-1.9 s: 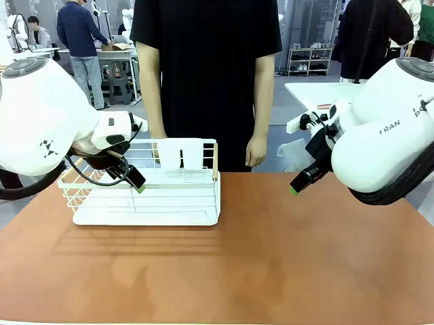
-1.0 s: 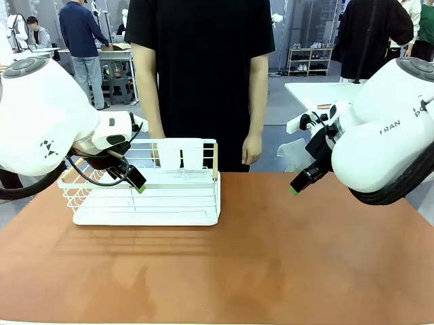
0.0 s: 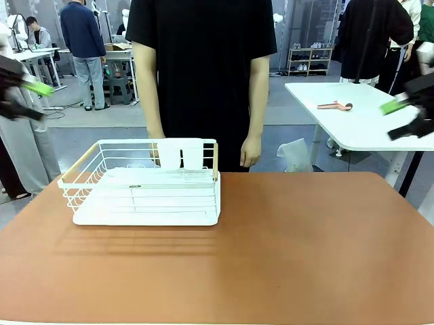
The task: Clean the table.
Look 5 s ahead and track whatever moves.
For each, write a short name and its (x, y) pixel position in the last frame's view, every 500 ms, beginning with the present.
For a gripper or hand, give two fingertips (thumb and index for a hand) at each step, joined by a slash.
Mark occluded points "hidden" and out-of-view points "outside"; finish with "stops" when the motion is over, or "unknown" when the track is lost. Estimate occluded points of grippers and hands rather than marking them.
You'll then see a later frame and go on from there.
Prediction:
pink lint roller: (337, 106) (337, 106) (337, 106) (338, 106) (339, 105) (329, 100) (276, 95) (244, 101) (298, 109) (333, 115) (347, 118)
hand on the left: (165, 158)/(160, 167) (165, 158)/(160, 167) (169, 159)/(163, 168) (212, 145)/(207, 154) (254, 132)/(251, 140) (282, 114)/(279, 122) (272, 92)/(269, 102) (244, 99)/(239, 108) (202, 138)/(197, 148) (190, 150)/(185, 160) (186, 152)/(181, 162)
hand on the right: (241, 164)/(245, 167) (243, 162)/(247, 164) (247, 150)/(250, 152) (276, 132)/(281, 133) (304, 114)/(312, 113) (316, 98)/(325, 97) (281, 83)/(285, 87) (246, 95)/(245, 104) (299, 105)/(310, 112) (336, 107)/(350, 113) (351, 108)/(365, 113)
robot's left gripper: (46, 96)/(42, 120) outside outside outside stops
robot's right gripper: (390, 135)/(385, 109) outside outside stops

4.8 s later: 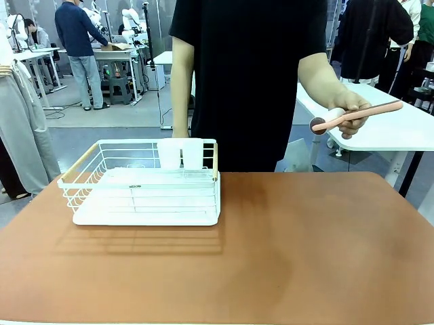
hand on the left: (187, 152)/(182, 162) (184, 152)/(179, 162) (180, 152)/(176, 162) (179, 152)/(174, 162) (177, 152)/(173, 162) (176, 153)/(172, 162) (176, 153)/(171, 162) (175, 153)/(170, 162) (173, 154)/(168, 162) (167, 155)/(162, 164) (139, 160)/(132, 168)
hand on the right: (352, 108)/(366, 113) (349, 107)/(364, 114) (346, 106)/(362, 114) (347, 107)/(363, 116) (349, 108)/(365, 117) (350, 107)/(365, 117) (349, 107)/(365, 117) (352, 106)/(367, 118) (335, 115)/(345, 127) (262, 157)/(259, 162) (250, 166)/(252, 173)
robot's right gripper: outside outside outside/(422, 73) (391, 127)/(372, 91) (375, 128)/(358, 92) (368, 129)/(354, 99) (361, 119)/(356, 108) (362, 114)/(358, 106) stops

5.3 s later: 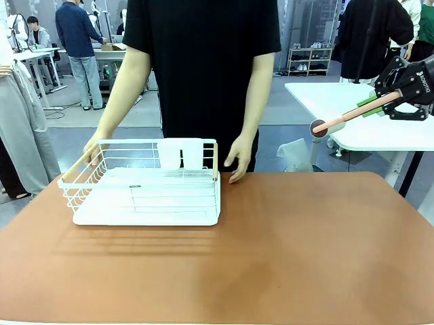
white wire dish rack: (142, 184) (142, 179) (184, 140) (193, 134) (202, 127) (202, 121) (209, 117) (219, 118) (222, 118) (218, 118) (218, 120)
pink lint roller: (348, 116) (348, 116) (348, 116) (348, 116) (348, 116) (340, 114) (301, 129) (269, 152) (269, 152) (241, 169) (210, 175)
hand on the left: (97, 157)/(89, 166) (99, 150)/(95, 169) (130, 116)/(121, 137) (142, 114)/(133, 133) (153, 111)/(144, 128) (156, 106)/(147, 123) (164, 103)/(155, 118) (175, 104)/(166, 120) stops
hand on the right: (226, 165)/(230, 181) (208, 159)/(224, 177) (252, 125)/(266, 144) (252, 120)/(264, 137) (252, 116)/(262, 130) (248, 109)/(257, 123) (254, 108)/(263, 120) (264, 110)/(273, 122) (267, 110)/(275, 121) (266, 111)/(274, 122) (262, 112)/(271, 123)
robot's right gripper: (362, 115)/(359, 107) (362, 115)/(359, 107) (362, 115)/(359, 107) (362, 115)/(359, 107) (362, 115)/(359, 107) (363, 109)/(358, 102) (308, 117)/(304, 112) (280, 146)/(275, 141) (280, 146)/(276, 141) (253, 162)/(249, 157) (221, 170)/(217, 166)

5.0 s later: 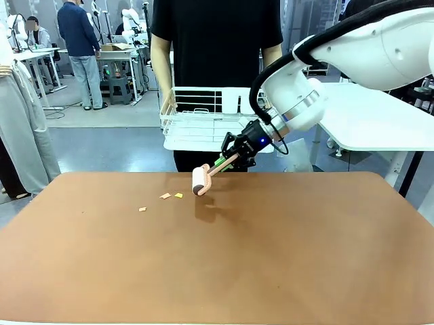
pink lint roller: (210, 175) (209, 184) (207, 190) (201, 191) (155, 194) (135, 194) (146, 183) (173, 156) (273, 141) (356, 164) (375, 194)
robot's right gripper: (221, 170)/(217, 166) (220, 178)/(216, 174) (219, 185)/(215, 181) (212, 186)/(207, 181) (166, 190)/(161, 185) (145, 189)/(140, 185) (148, 172)/(143, 168) (181, 142)/(175, 138) (275, 131)/(267, 130) (372, 148)/(362, 148) (388, 181)/(379, 180)

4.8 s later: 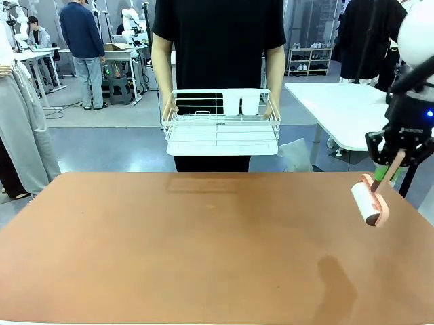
white wire dish rack: (221, 123) (220, 124) (219, 132) (217, 141) (215, 173) (214, 192) stops
pink lint roller: (376, 194) (374, 196) (374, 196) (374, 196) (374, 196) (374, 196) (374, 196) (374, 196) (363, 178) (342, 164) (347, 150)
yellow paper scrap: hidden hidden hidden hidden hidden hidden hidden hidden hidden (342, 176) (358, 161)
hand on the left: (177, 109)/(168, 123) (176, 110)/(167, 123) (173, 116)/(164, 131) (169, 122)/(161, 139) (155, 149)/(146, 165) (154, 160)/(146, 174) (174, 149)/(167, 158) (191, 158)/(186, 166) (174, 156)/(170, 165) (178, 158)/(174, 168) (175, 160)/(171, 169)
hand on the right: (264, 117)/(273, 127) (263, 118)/(273, 127) (265, 123)/(275, 134) (268, 127)/(277, 141) (275, 151)/(286, 164) (278, 161)/(288, 173) (274, 151)/(279, 161) (268, 156)/(272, 163) (260, 155)/(264, 163) (251, 155)/(255, 163) (252, 156)/(257, 164)
robot's right gripper: (388, 179)/(379, 178) (387, 182)/(378, 181) (388, 182)/(379, 181) (388, 182)/(379, 181) (388, 182)/(379, 181) (388, 182)/(379, 181) (388, 182)/(379, 181) (388, 182)/(379, 181) (377, 168)/(368, 165) (350, 158)/(346, 153) (358, 147)/(360, 141)

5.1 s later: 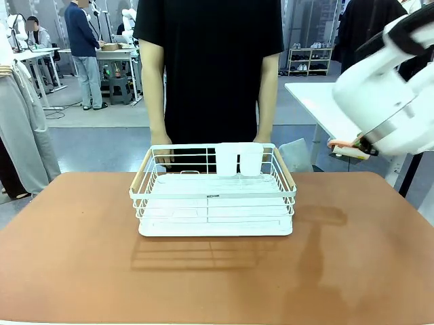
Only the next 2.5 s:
pink lint roller: (349, 148) (342, 170) (341, 182) (342, 190) (342, 195) (342, 199)
yellow paper scrap: (361, 158) (353, 180) (350, 193) (351, 198) hidden hidden
robot's right gripper: (359, 145)/(360, 138) (342, 174)/(342, 168) (347, 181)/(347, 174) (351, 183)/(349, 168) (380, 206)/(370, 178) (395, 164)/(378, 138)

